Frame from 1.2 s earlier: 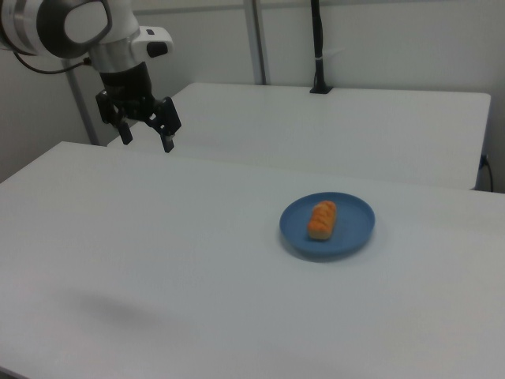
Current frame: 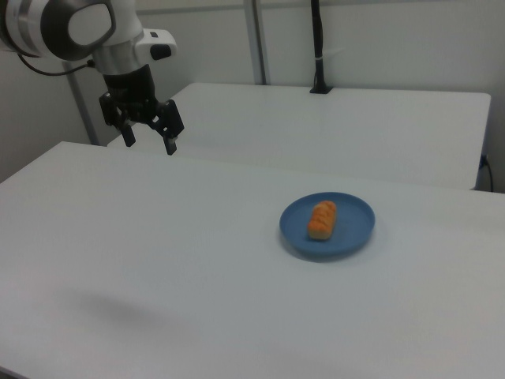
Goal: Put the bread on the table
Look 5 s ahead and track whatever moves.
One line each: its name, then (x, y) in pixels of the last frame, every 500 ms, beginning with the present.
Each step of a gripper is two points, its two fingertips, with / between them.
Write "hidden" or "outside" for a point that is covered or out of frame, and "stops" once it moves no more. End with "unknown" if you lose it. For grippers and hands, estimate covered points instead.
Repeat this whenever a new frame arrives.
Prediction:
orange bread loaf: (322, 220) (322, 220) (322, 220) (322, 220) (322, 220) (322, 220) (322, 220) (320, 210) (319, 199) (279, 184) (214, 165)
gripper: (172, 152)/(134, 145) (184, 163)/(147, 156) (224, 159)/(188, 152) (280, 162)/(245, 155) (315, 177)/(280, 171) (334, 196)/(300, 192) (339, 211)/(306, 209) (339, 219)/(308, 217) (327, 215)/(315, 214) (307, 156)/(295, 155) (219, 129)/(207, 127)

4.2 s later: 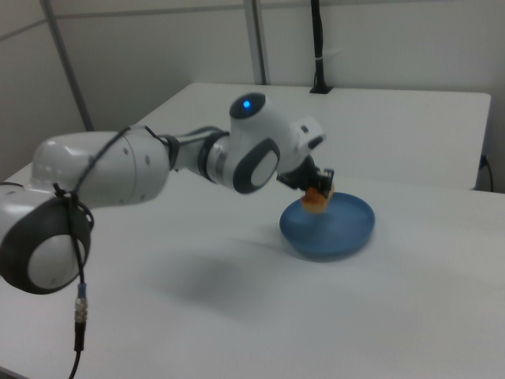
orange bread loaf: (318, 195) (253, 176) (189, 158) (138, 153) (115, 177) (105, 191) (106, 194) stops
gripper: (327, 198)/(315, 197) (271, 136)/(259, 135) (193, 131)/(182, 129) (142, 157)/(131, 156) (117, 184)/(107, 183) (113, 193)/(103, 191) (114, 195)/(104, 192) (121, 194)/(97, 188) (129, 165)/(107, 159) (138, 139)/(117, 129) (119, 149)/(102, 134)

